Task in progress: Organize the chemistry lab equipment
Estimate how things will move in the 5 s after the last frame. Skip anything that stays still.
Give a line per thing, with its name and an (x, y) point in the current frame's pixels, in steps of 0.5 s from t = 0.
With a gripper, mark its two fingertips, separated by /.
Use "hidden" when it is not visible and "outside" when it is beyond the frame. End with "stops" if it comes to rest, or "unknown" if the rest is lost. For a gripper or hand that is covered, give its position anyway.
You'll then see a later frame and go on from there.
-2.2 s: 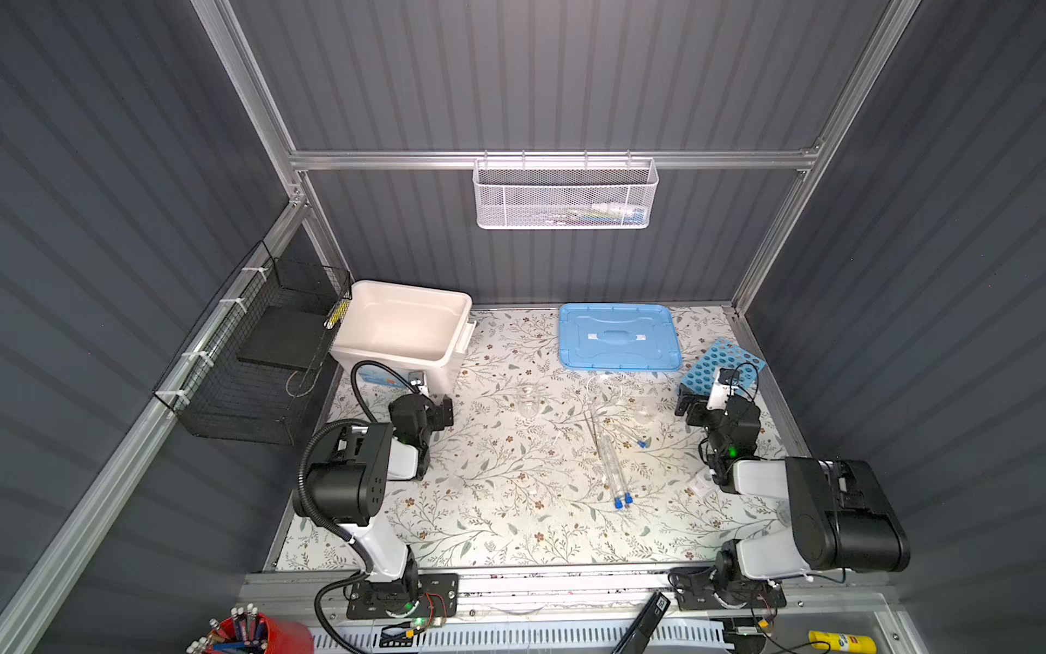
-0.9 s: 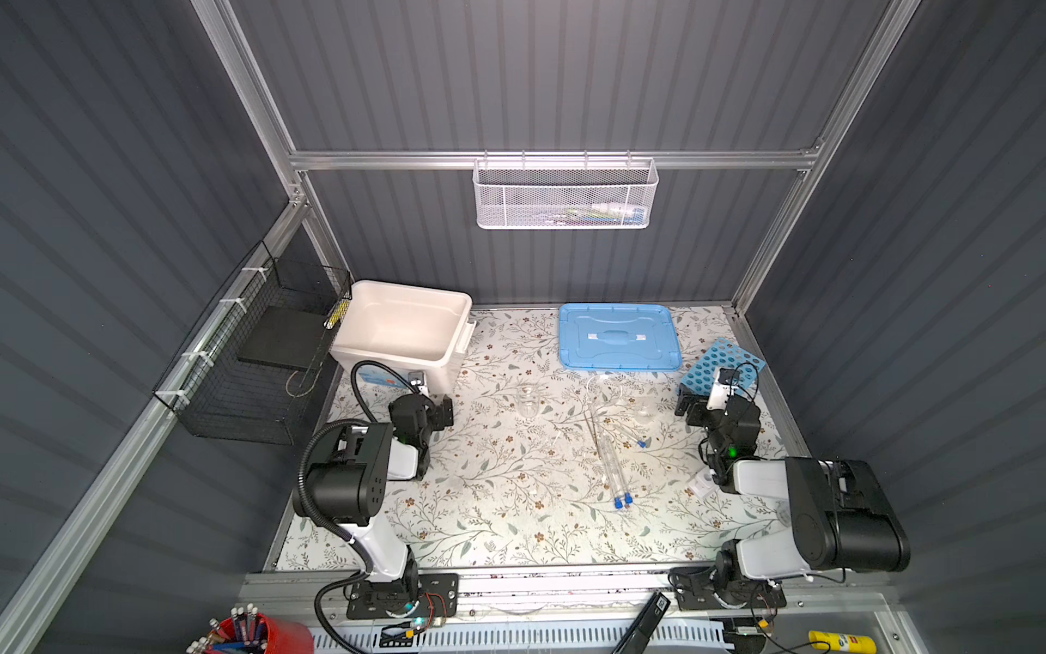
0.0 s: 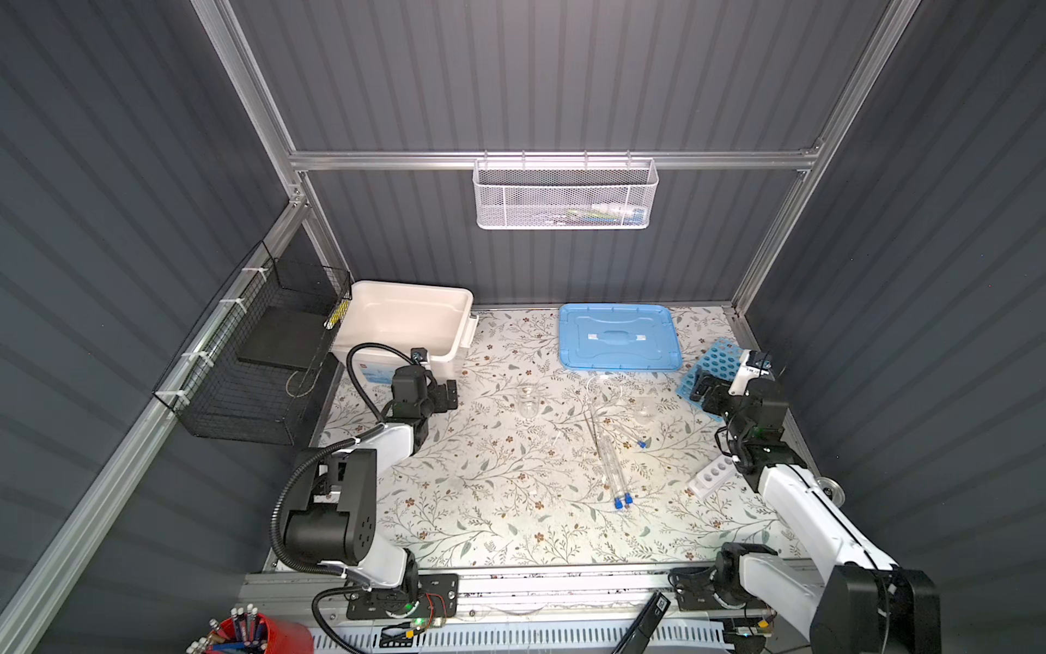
white test tube rack: (711, 476) (711, 476) (711, 476) (708, 473) (697, 465) (683, 457) (674, 451) stops
robot's left gripper: (413, 384)/(451, 383) (415, 396)/(454, 390) (437, 406)/(477, 403) (433, 405)/(474, 401) (433, 406)/(473, 402) (432, 404)/(473, 399) (435, 397)/(476, 393) (445, 392)/(487, 393) (507, 388)/(548, 408) (569, 403)/(596, 442) (611, 416)/(617, 458)
robot's right gripper: (699, 372)/(740, 384) (705, 415)/(742, 443) (713, 443)/(750, 477) (707, 454)/(729, 472) (701, 455)/(715, 465) (675, 444)/(690, 451) (666, 442)/(681, 448) (661, 436)/(690, 448) (676, 424)/(714, 442) (682, 422)/(723, 442) (684, 427)/(723, 448)

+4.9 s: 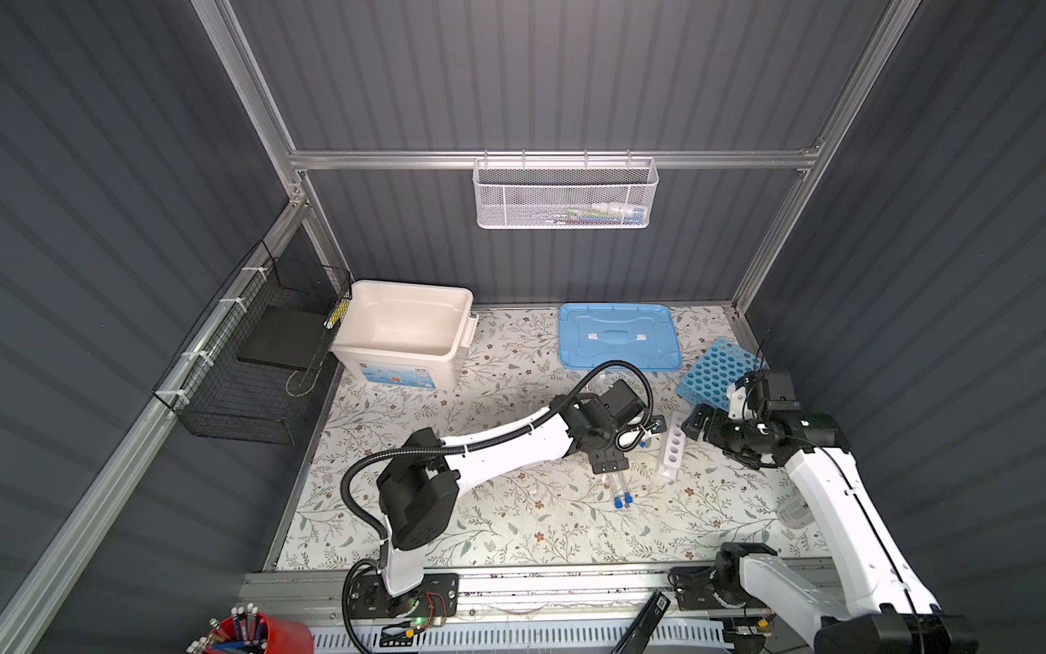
robot's left gripper: (607, 416)/(616, 458) (623, 418)/(624, 447) (629, 421)/(629, 444) (628, 428)/(627, 447) (626, 425)/(625, 443) (626, 428)/(625, 445) (625, 434)/(624, 444) (624, 436)/(624, 443) (626, 438)/(626, 442) (625, 440)/(625, 445) (631, 433)/(631, 437)

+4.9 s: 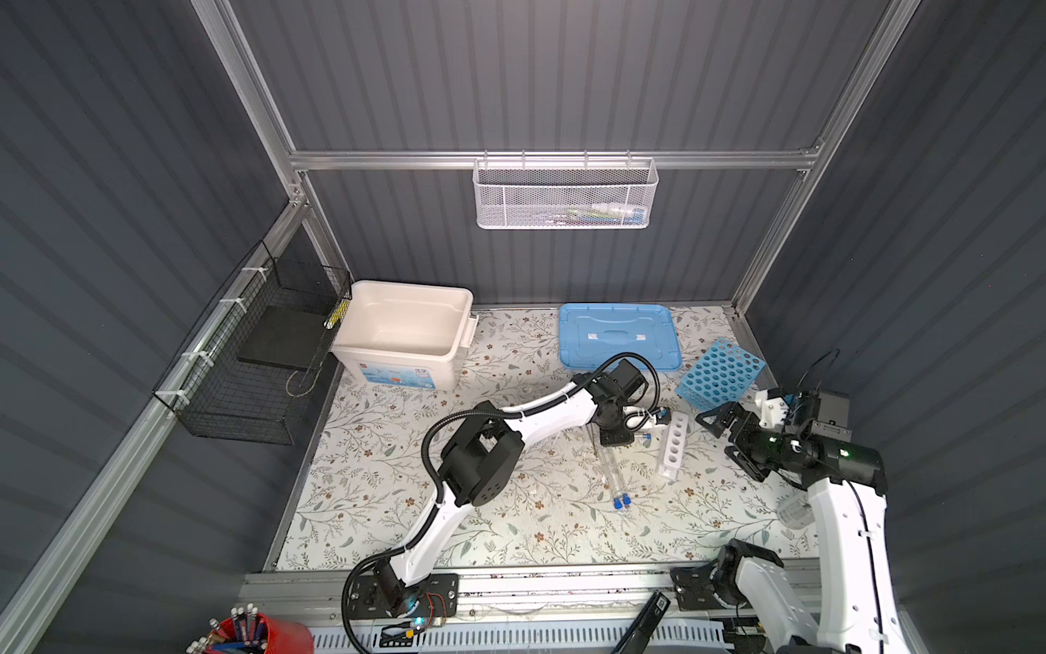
small blue-capped tube: (637, 435) (642, 420) (642, 405) (637, 407) (634, 407) (635, 407) (636, 407) (636, 407) (642, 408) (655, 409) (678, 418)
robot's left gripper: (629, 435)/(629, 439) (635, 421)/(636, 426) (629, 409)/(631, 414) (625, 412)/(627, 417) (623, 413)/(625, 418) (623, 413)/(625, 418) (623, 413)/(625, 418) (623, 413)/(625, 418) (623, 412)/(625, 418) (619, 400)/(630, 430) (588, 384)/(612, 420)
robot's right gripper: (699, 418)/(725, 449) (699, 406)/(721, 438) (694, 408)/(706, 437) (675, 405)/(685, 425) (651, 391)/(663, 405) (636, 396)/(648, 407) (633, 400)/(643, 408) (632, 403)/(640, 409) (633, 404)/(638, 408) (645, 406)/(650, 408) (682, 417)/(687, 419)

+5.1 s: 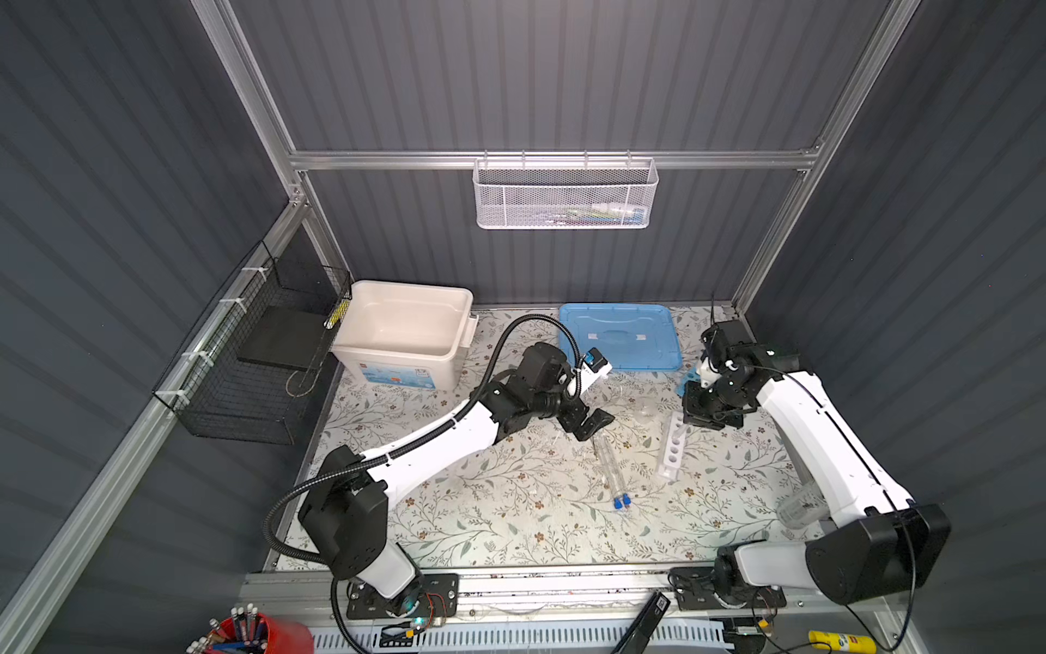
small blue-capped tube: (683, 420) (685, 425) (681, 426) (678, 429) (677, 433) (677, 437) stops
robot's left gripper: (585, 384)/(611, 418) (574, 388)/(603, 415) (572, 388)/(602, 414) (572, 389)/(602, 415) (571, 389)/(601, 415) (570, 392)/(600, 417) (567, 396)/(598, 419) (573, 424)/(606, 450) (574, 418)/(596, 456) (576, 412)/(592, 454) (576, 402)/(595, 444)
robot's right gripper: (686, 421)/(692, 423) (692, 429)/(698, 431) (686, 426)/(692, 427) (683, 426)/(688, 427) (682, 429)/(688, 430) (680, 435)/(690, 436) (683, 432)/(705, 438) (679, 431)/(705, 439) (676, 445)/(701, 455) (710, 396)/(733, 418) (729, 365)/(752, 389)

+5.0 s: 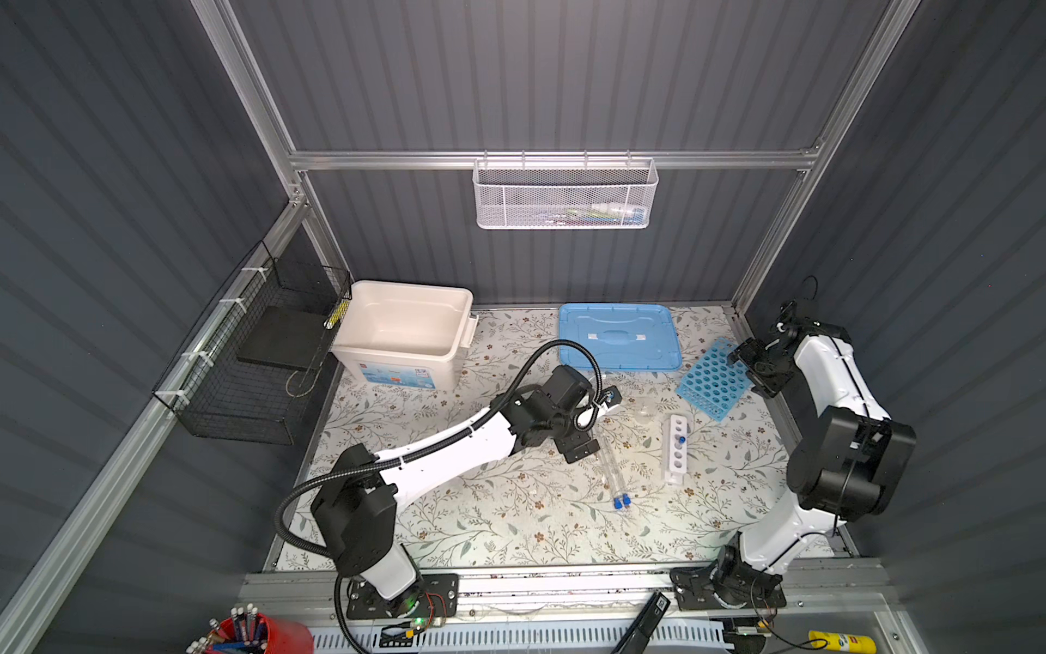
blue perforated tube rack: (721, 376) (720, 376) (717, 377) (700, 378) (681, 379) (668, 382) (660, 384) (655, 387) (655, 389) stops
blue plastic lid: (619, 337) (619, 337) (619, 337) (615, 335) (609, 332) (604, 330) (597, 329) stops
robot's left gripper: (576, 402)/(595, 444) (570, 399)/(592, 440) (567, 401)/(590, 441) (566, 402)/(590, 441) (564, 404)/(589, 443) (562, 405)/(587, 445) (562, 405)/(588, 444) (561, 407)/(587, 446) (563, 412)/(584, 453) (574, 417)/(585, 460) (608, 425)/(604, 470)
robot's right gripper: (729, 365)/(752, 389) (724, 385)/(745, 410) (721, 383)/(737, 405) (714, 383)/(725, 398) (687, 387)/(696, 398) (678, 392)/(686, 401) (671, 393)/(679, 402) (663, 398)/(672, 407) (664, 399)/(680, 415) (675, 399)/(697, 420) (690, 395)/(714, 415)

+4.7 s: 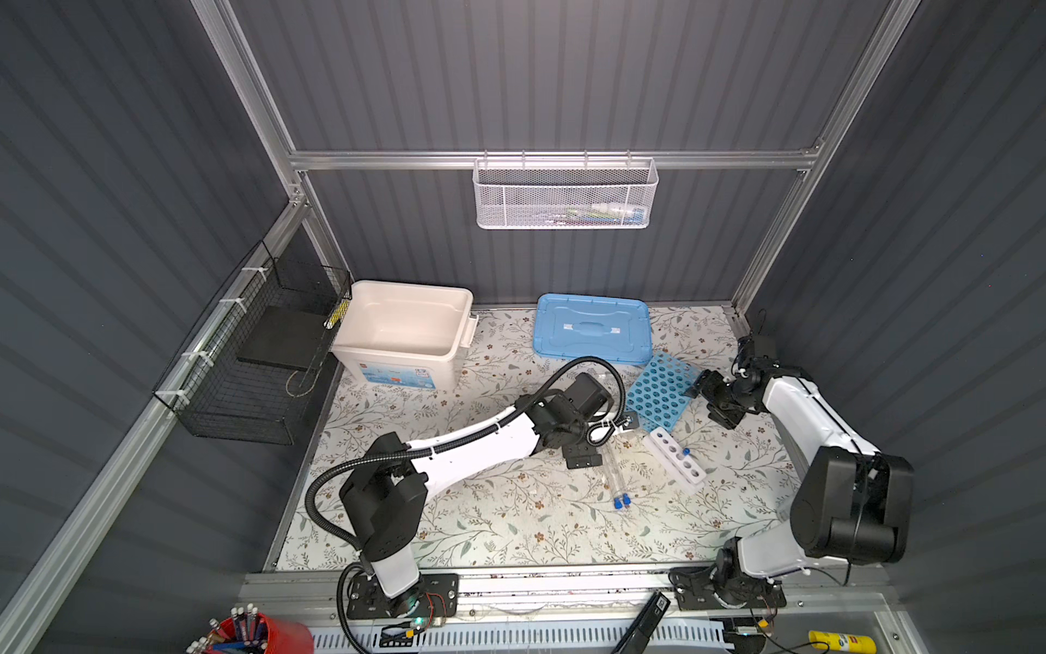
robot's left gripper: (589, 411)/(595, 455) (619, 435)/(611, 477) (615, 457)/(606, 487) (611, 470)/(603, 495) (613, 473)/(606, 496) (620, 473)/(614, 492) (622, 476)/(618, 491) stops
robot's right gripper: (685, 394)/(708, 415) (690, 403)/(714, 423) (692, 408)/(714, 429) (697, 407)/(718, 429) (699, 405)/(720, 427) (704, 400)/(723, 423) (706, 399)/(725, 423) (708, 399)/(726, 423) stops

